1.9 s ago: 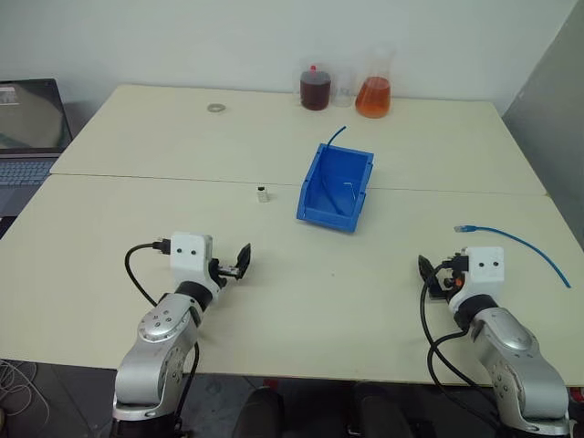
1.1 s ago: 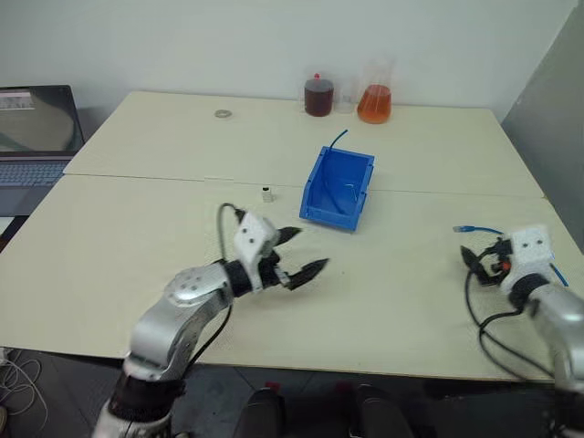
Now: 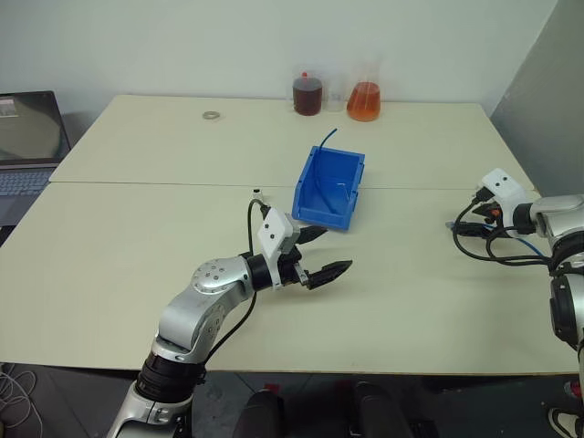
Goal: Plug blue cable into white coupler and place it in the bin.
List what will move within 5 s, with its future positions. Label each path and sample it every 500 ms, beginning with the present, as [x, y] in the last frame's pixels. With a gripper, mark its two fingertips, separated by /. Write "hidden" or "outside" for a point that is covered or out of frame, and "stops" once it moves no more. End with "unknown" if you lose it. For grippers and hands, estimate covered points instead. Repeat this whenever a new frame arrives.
blue ethernet cable: [511, 240] [509, 239] [506, 238] [488, 256] [454, 264] [358, 286] [312, 293] [306, 294] stops
left gripper: [328, 229]/[353, 261] [327, 232]/[352, 263] [323, 233]/[348, 264] [321, 234]/[346, 264] [287, 237]/[312, 264] [231, 294]/[263, 317] [210, 317]/[248, 333] [190, 308]/[230, 325] [171, 257]/[205, 275] [221, 273]/[231, 307] [241, 274]/[245, 309]
right gripper: [451, 228]/[472, 211] [450, 234]/[471, 219] [446, 234]/[457, 224] [447, 232]/[452, 227] [406, 237]/[408, 232] [303, 271]/[305, 265] [257, 296]/[258, 283] [254, 282]/[263, 254] [314, 271]/[321, 243] [335, 278]/[341, 248] [345, 279]/[354, 252]

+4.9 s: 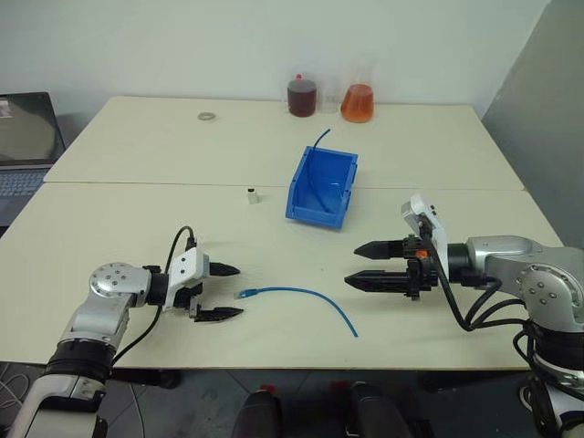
blue ethernet cable: [306, 294] [306, 294] [320, 270] [360, 206] [388, 180] [400, 190] [408, 201] [415, 198] [424, 197] [430, 198] [431, 195]
left gripper: [241, 271]/[245, 310] [243, 286]/[245, 302] [258, 274]/[259, 281] [293, 232]/[294, 237] [314, 218]/[315, 222] [320, 229]/[321, 233] [326, 239]/[327, 243] [303, 246]/[311, 257] [269, 242]/[288, 257] [224, 208]/[260, 211] [236, 194]/[269, 196]
right gripper: [344, 279]/[353, 252] [347, 279]/[358, 254] [349, 280]/[359, 255] [341, 268]/[351, 248] [331, 253]/[339, 240] [323, 242]/[328, 235] [316, 233]/[318, 229] [326, 227]/[329, 223] [336, 222]/[339, 219] [341, 218]/[344, 215] [342, 214]/[345, 211]

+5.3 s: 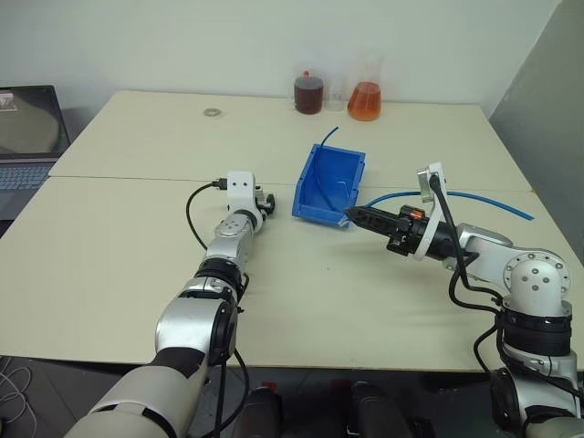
blue ethernet cable: [433, 194] [433, 194] [431, 193] [414, 193] [387, 211] [373, 224] [362, 235] [359, 227] stops
small white coupler: [258, 193] [251, 193] [233, 210] [259, 266] [297, 287] stops
left gripper: [240, 192]/[272, 193] [245, 193]/[256, 195] [228, 209]/[240, 214] [261, 261]/[269, 274] [299, 282]/[304, 298] [301, 281]/[306, 297] stops
right gripper: [344, 213]/[347, 209] [346, 209]/[349, 206] [343, 208]/[345, 204] [327, 218]/[330, 214] [312, 259]/[315, 252] [306, 269]/[308, 261] [303, 280]/[304, 271] [297, 274]/[299, 266] [291, 276]/[292, 268] stops

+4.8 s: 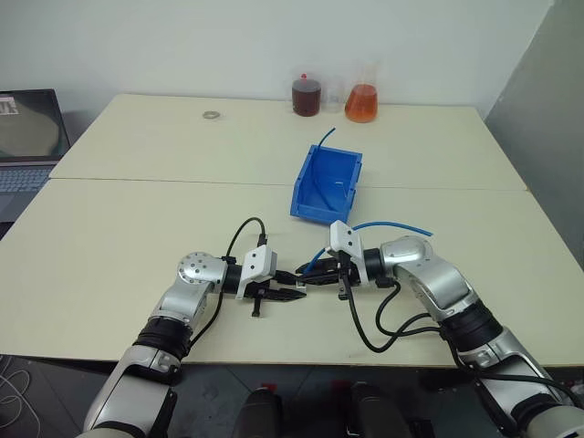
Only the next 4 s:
blue ethernet cable: [355, 229] [354, 228] [351, 226] [348, 231] [345, 234] [348, 235] [351, 204] [354, 173] [356, 151]
small white coupler: [300, 286] [300, 286] [300, 286] [298, 286] [296, 286] [297, 283] [304, 248] [311, 214] [318, 187]
left gripper: [302, 279]/[308, 295] [302, 279]/[308, 295] [302, 279]/[308, 295] [300, 279]/[306, 294] [299, 277]/[304, 295] [300, 267]/[306, 293] [288, 244]/[303, 264] [276, 220]/[301, 235] [268, 201]/[302, 212]
right gripper: [295, 279]/[296, 271] [295, 279]/[296, 271] [296, 280]/[296, 272] [291, 281]/[291, 273] [289, 281]/[289, 272] [290, 276]/[291, 269] [299, 225]/[314, 220] [308, 174]/[337, 170] [328, 122]/[369, 120]

